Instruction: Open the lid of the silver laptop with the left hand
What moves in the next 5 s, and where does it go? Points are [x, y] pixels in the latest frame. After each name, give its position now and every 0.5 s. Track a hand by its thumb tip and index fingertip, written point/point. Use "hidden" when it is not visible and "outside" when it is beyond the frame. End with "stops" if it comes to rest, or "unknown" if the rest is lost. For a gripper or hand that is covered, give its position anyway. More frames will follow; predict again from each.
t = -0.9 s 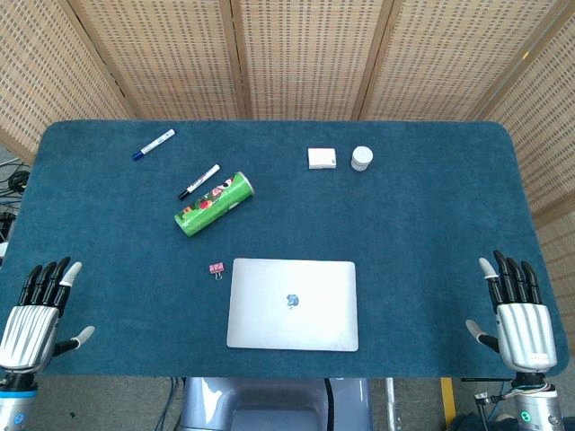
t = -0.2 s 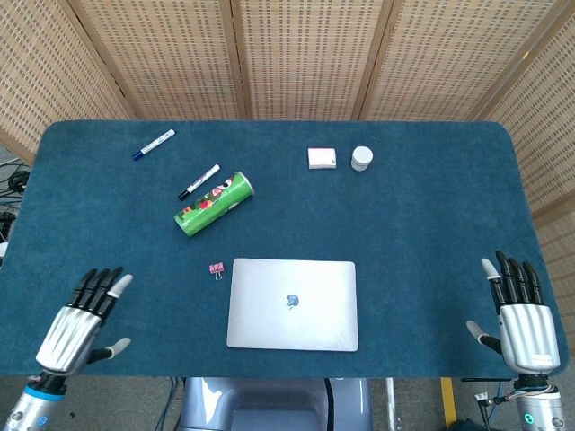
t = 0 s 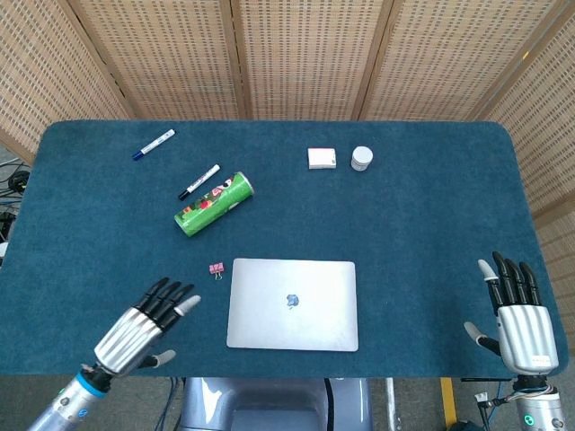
silver laptop: [293, 304] [293, 304] [293, 304] [293, 304] [296, 300] [299, 294] [304, 276] [304, 271] stops
left robot hand: [172, 354]/[198, 298] [247, 363]/[291, 322] [267, 358]/[315, 324] [281, 352]/[326, 325] [289, 348]/[332, 321] [293, 341]/[332, 317] [303, 315]/[341, 292] [303, 299]/[340, 275] [302, 295]/[337, 270] [303, 293]/[338, 267] [302, 272]/[336, 242]
right robot hand: [467, 325]/[481, 261] [466, 325]/[480, 261] [466, 324]/[478, 261] [466, 323]/[479, 260] [467, 323]/[482, 259] [467, 323]/[481, 259] [451, 334]/[453, 272] [405, 334]/[391, 304] [368, 328]/[355, 306] [359, 324]/[344, 305] [360, 326]/[346, 307]

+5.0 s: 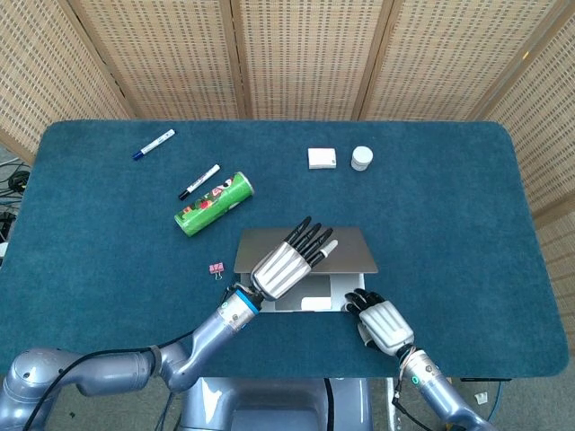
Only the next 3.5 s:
silver laptop: [305, 268] [304, 261] [305, 250] stops
left robot hand: [302, 272]/[336, 242] [280, 218]/[305, 184] [265, 195]/[285, 158] [260, 188]/[277, 151] [257, 191]/[277, 152] [234, 203]/[256, 154] [150, 235]/[150, 166] [89, 296]/[66, 228]
right robot hand: [360, 326]/[346, 307] [361, 325]/[347, 307] [365, 323]/[349, 305] [364, 323]/[349, 305] [366, 318]/[351, 299] [388, 299]/[375, 274] [437, 287]/[439, 244] [453, 311]/[469, 249]

